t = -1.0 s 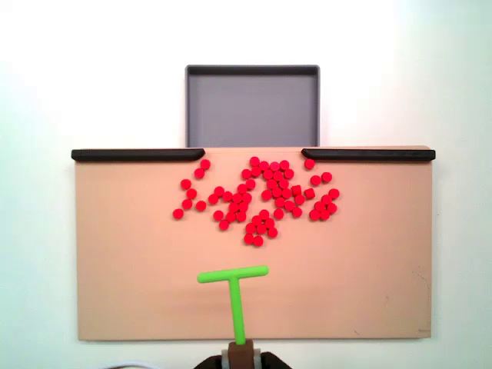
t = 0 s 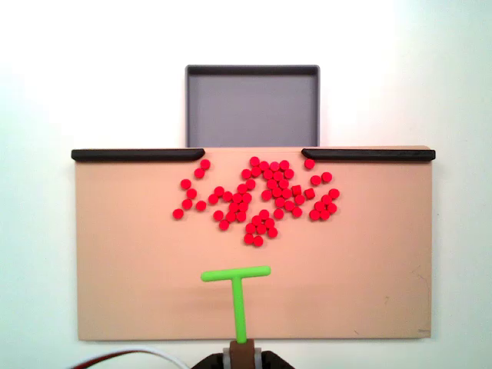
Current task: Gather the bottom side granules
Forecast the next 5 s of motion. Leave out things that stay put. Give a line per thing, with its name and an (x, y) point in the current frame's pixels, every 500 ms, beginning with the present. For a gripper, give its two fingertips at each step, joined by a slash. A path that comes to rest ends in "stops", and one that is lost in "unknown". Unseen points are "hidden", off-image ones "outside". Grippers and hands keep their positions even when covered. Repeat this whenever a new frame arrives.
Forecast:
green T-shaped pusher tool: (238, 311) (238, 311) (247, 310) (250, 310) (252, 314) (253, 318) (255, 306) (257, 303) (256, 300) (256, 294) (256, 286)
black robot gripper: (226, 353)/(259, 351) (226, 353)/(259, 351) (234, 351)/(266, 350) (237, 349)/(269, 349) (239, 351)/(269, 351) (241, 350)/(268, 351) (243, 333)/(269, 334) (244, 329)/(270, 331) (244, 326)/(270, 328) (244, 320)/(270, 321) (244, 312)/(270, 313)

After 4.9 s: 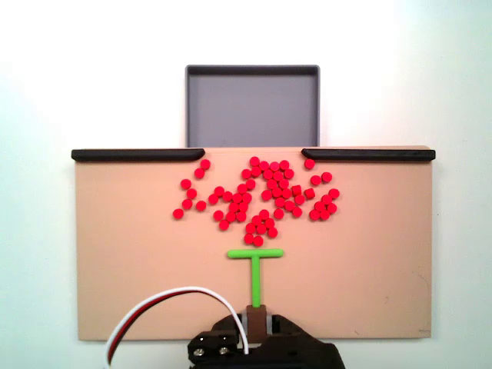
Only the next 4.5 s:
green T-shaped pusher tool: (256, 291) (257, 270) (257, 253) (258, 243) (257, 248) (252, 275) (250, 301) (250, 317) stops
black robot gripper: (244, 316)/(270, 317) (245, 295)/(270, 296) (246, 279)/(271, 280) (246, 268)/(270, 269) (244, 274)/(269, 275) (239, 302)/(266, 303) (236, 334)/(265, 336) (235, 354)/(266, 356) stops

